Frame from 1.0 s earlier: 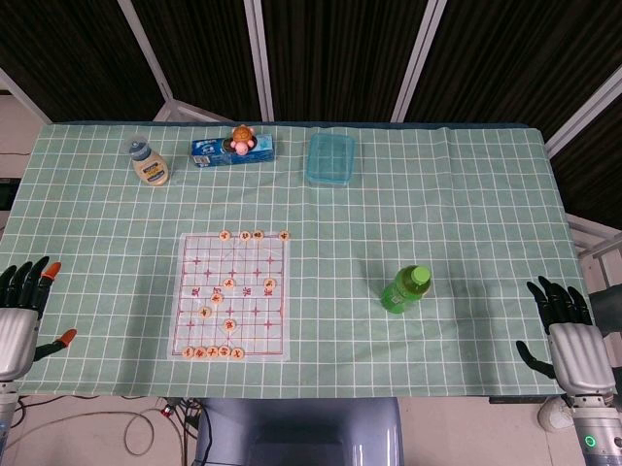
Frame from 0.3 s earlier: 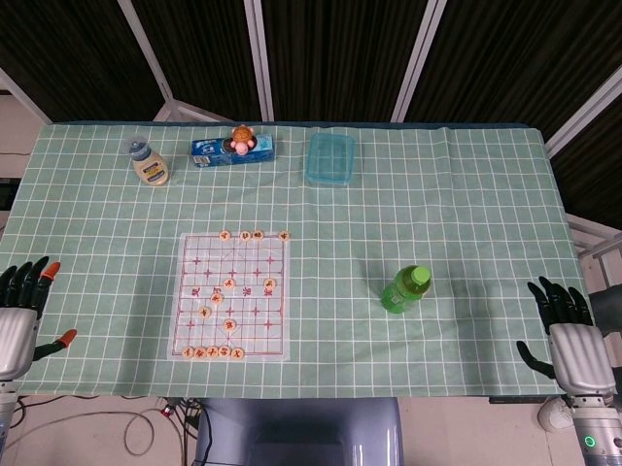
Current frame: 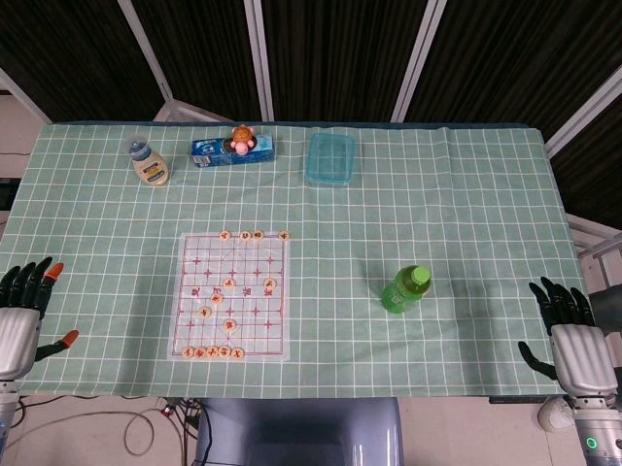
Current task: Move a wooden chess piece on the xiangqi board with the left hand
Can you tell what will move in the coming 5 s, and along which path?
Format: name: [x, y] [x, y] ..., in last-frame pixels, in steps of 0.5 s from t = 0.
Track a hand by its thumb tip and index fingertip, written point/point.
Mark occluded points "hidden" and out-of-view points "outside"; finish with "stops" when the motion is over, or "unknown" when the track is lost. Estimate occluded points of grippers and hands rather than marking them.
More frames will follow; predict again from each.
left robot hand: [77, 332]/[62, 264] [84, 331]/[74, 263] [142, 325]/[152, 268] [178, 315]/[184, 281] [201, 309]/[206, 289] [211, 308]/[214, 290] [215, 309]/[218, 291] [215, 308]/[218, 292] [215, 307]/[218, 293] [216, 305]/[219, 292] [219, 302]/[222, 289]

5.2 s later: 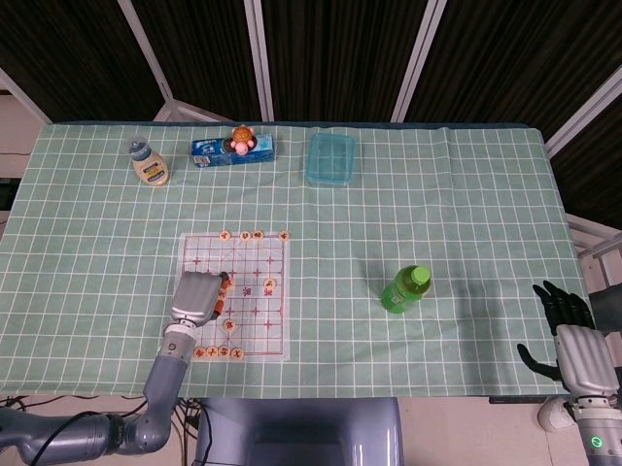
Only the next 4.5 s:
round wooden xiangqi piece: [221, 293] [231, 293] [236, 296] [235, 298] [237, 298] [240, 297] stops
left robot hand: [221, 301]/[224, 287] [231, 301]/[234, 287] [236, 303]/[239, 290] [234, 304]/[238, 292] [236, 305]/[239, 292] [240, 304]/[243, 292] [242, 304]/[245, 291] [243, 304]/[246, 291] [242, 306]/[245, 288] [243, 298]/[249, 265]

